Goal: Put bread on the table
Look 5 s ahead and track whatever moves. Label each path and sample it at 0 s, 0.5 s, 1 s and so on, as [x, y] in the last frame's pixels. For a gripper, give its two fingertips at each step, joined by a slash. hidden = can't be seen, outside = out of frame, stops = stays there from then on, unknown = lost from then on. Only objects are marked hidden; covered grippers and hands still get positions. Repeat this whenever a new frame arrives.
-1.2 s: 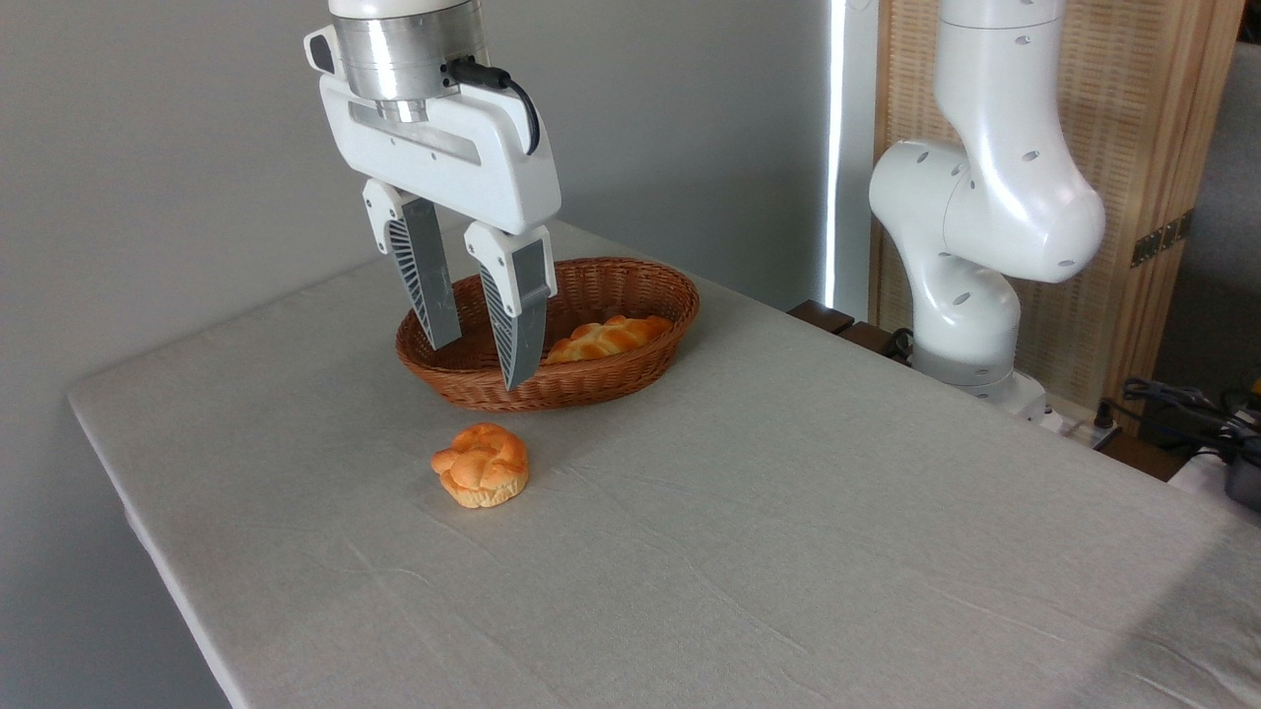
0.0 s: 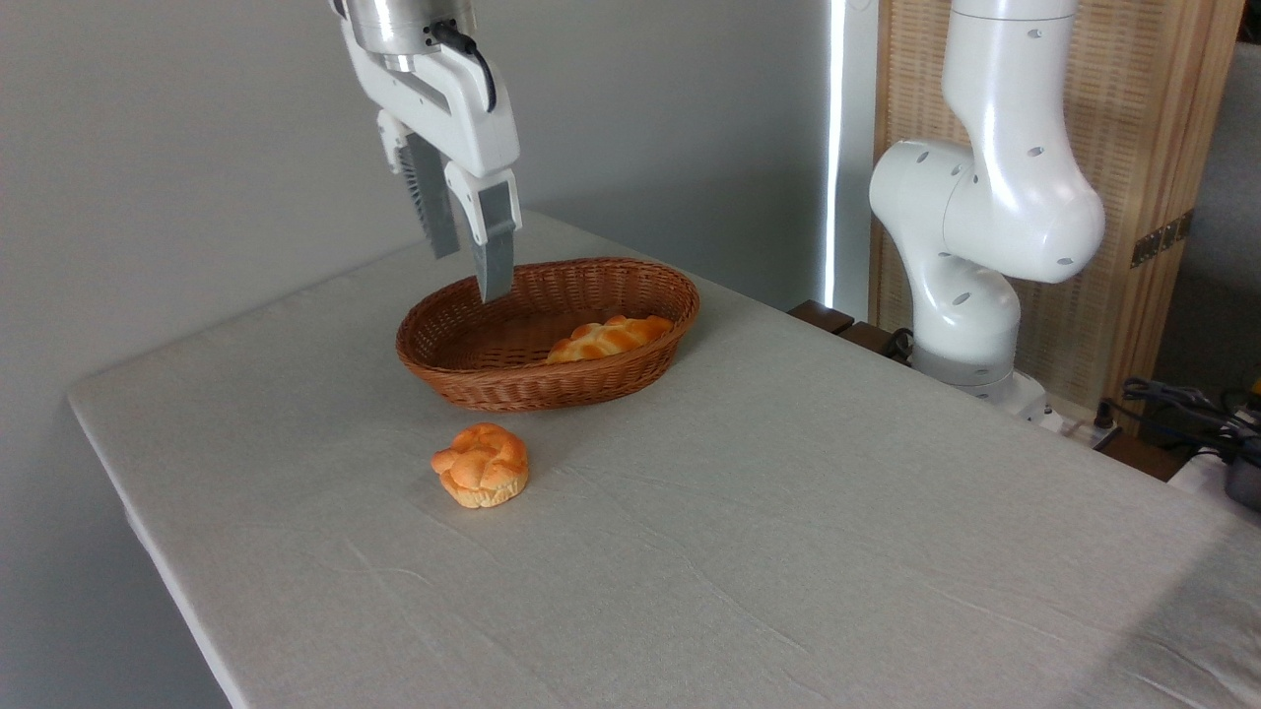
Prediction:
braided bread loaf: [607, 345] [605, 345] [603, 345] [604, 346] [591, 340] [535, 310] [553, 421] [585, 542] [584, 555] stops
robot gripper: [491, 301]/[441, 258] [552, 318]/[524, 285] [615, 358]/[601, 333] [613, 356]/[602, 336] [597, 344]/[589, 329] [541, 303]/[534, 290] [560, 409]/[552, 394] [591, 522]/[580, 500] [549, 496]/[518, 458] [527, 422]/[476, 379] [512, 341]/[443, 297]

